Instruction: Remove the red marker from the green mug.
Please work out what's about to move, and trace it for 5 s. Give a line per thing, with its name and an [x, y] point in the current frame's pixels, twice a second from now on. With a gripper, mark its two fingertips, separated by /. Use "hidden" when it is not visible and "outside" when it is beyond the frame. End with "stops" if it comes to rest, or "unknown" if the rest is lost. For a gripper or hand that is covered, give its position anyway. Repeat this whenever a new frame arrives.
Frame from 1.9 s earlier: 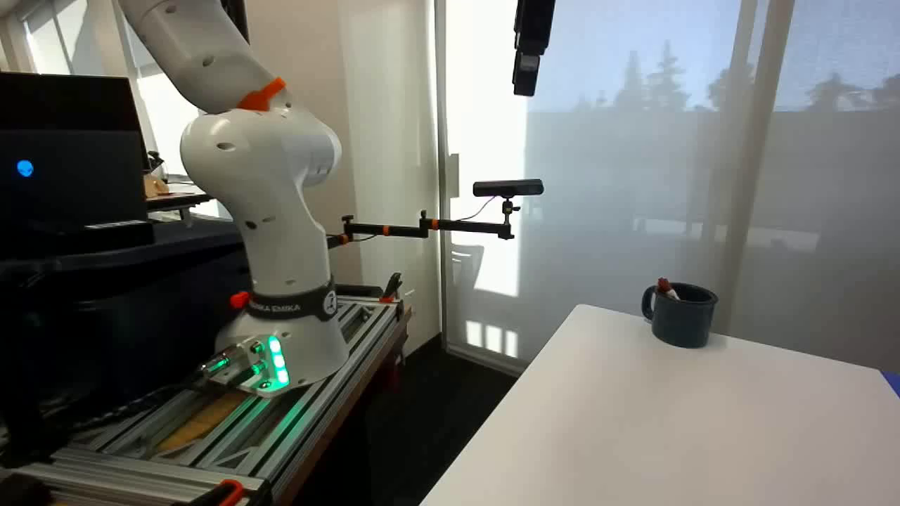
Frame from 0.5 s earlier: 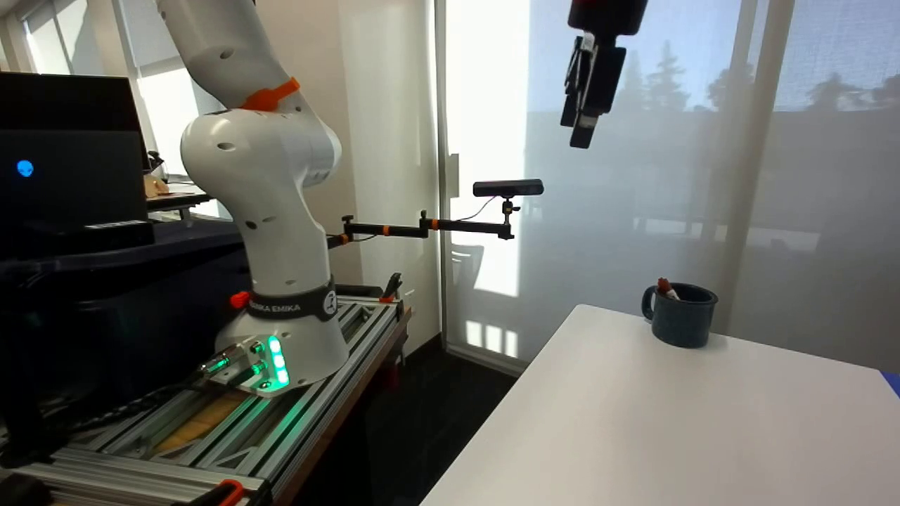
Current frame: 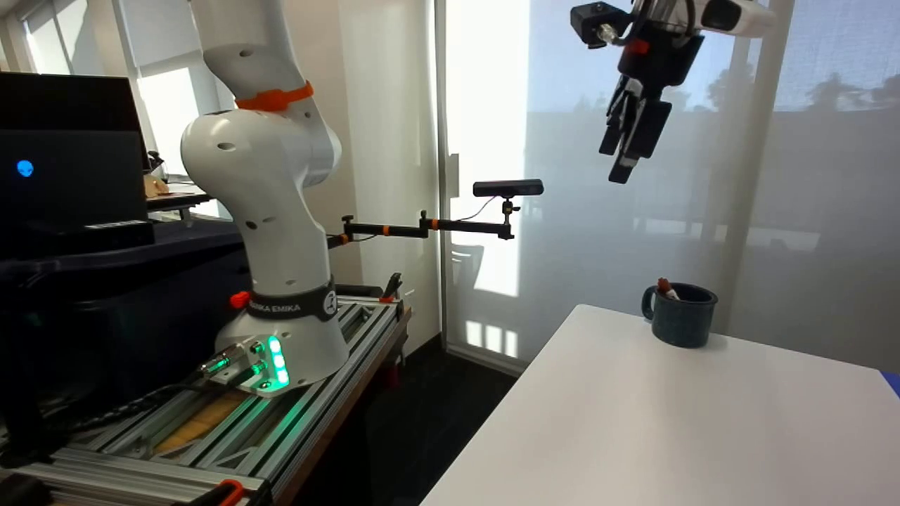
gripper: [617, 183]/[606, 157] [639, 193]/[639, 163] [645, 211]/[657, 184] [645, 227]/[664, 204] [643, 237]/[663, 214] [650, 250]/[673, 228] [665, 259]/[691, 240] [668, 269]/[694, 253] [666, 275]/[687, 263] [666, 281]/[682, 272] [662, 285]/[677, 278]

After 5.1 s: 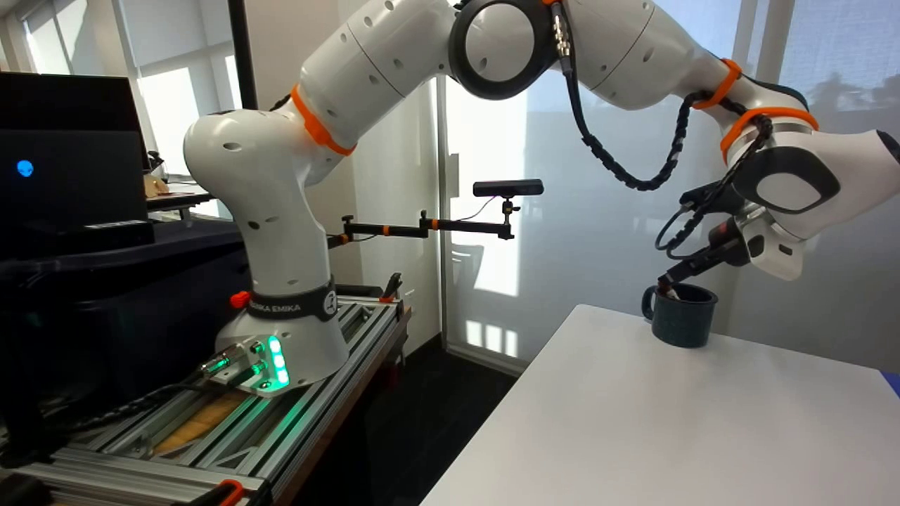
red marker: [681, 305] [681, 305] [681, 304] [681, 295] [685, 270] [694, 269] [700, 303] [706, 340] [712, 376] [711, 393] [705, 397]
gripper: [662, 286]/[676, 278] [660, 289]/[674, 282] [662, 288]/[669, 285] [660, 279]/[665, 277] [667, 246]/[672, 244] [673, 242]/[680, 240] [676, 281]/[684, 279] [673, 323]/[681, 321] [676, 362]/[684, 359] [669, 371]/[682, 364] [676, 354]/[702, 334]

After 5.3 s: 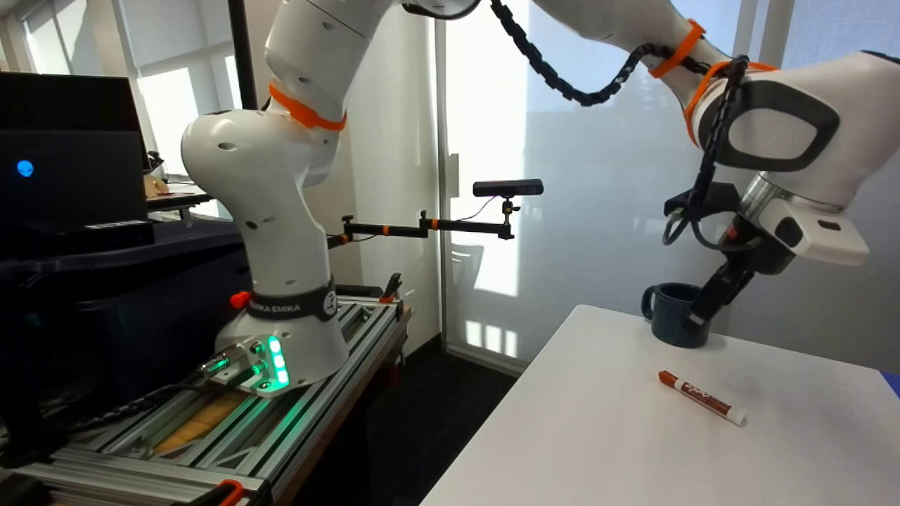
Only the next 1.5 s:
gripper: [689, 334]/[710, 311] [711, 294]/[711, 273] [694, 259]/[685, 244] [692, 251]/[677, 241]

